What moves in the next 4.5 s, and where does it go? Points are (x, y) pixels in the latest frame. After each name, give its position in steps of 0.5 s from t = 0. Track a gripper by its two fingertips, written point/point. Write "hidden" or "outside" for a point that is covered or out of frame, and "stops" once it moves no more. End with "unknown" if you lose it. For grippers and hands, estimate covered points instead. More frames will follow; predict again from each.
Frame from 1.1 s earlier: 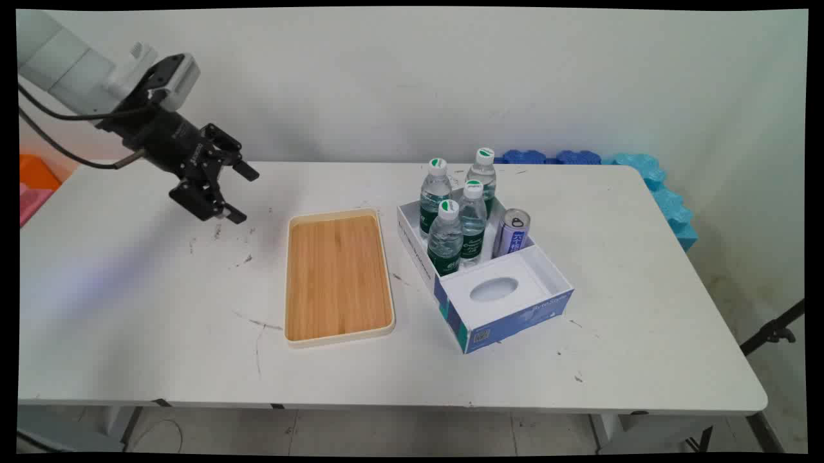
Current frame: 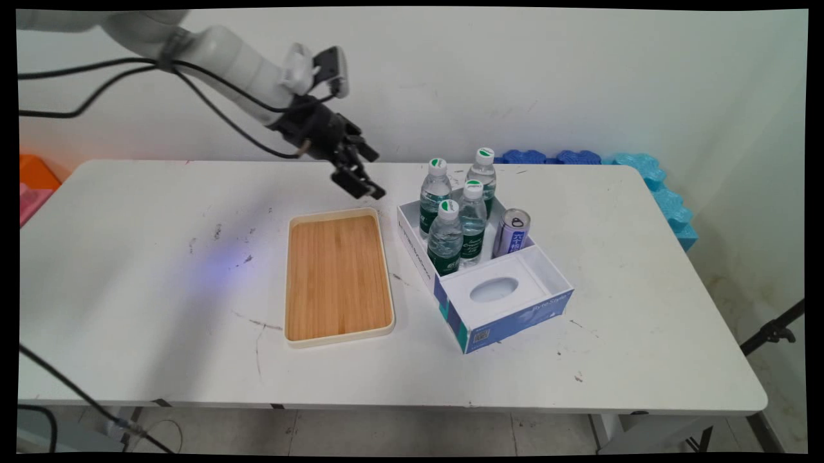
clear water bottle with green label: (434, 203) (434, 203) (435, 204) (437, 204) (439, 194) (428, 174) (386, 161) (344, 167) (332, 185) (333, 195)
black robot gripper: (381, 195)/(376, 157) (416, 202)/(408, 165) (433, 207)/(426, 174) (441, 206)/(436, 181) (444, 196)/(439, 175) (434, 175)/(429, 154) (391, 162)/(388, 141) (348, 168)/(349, 148) (334, 185)/(335, 166) (336, 197)/(337, 177)

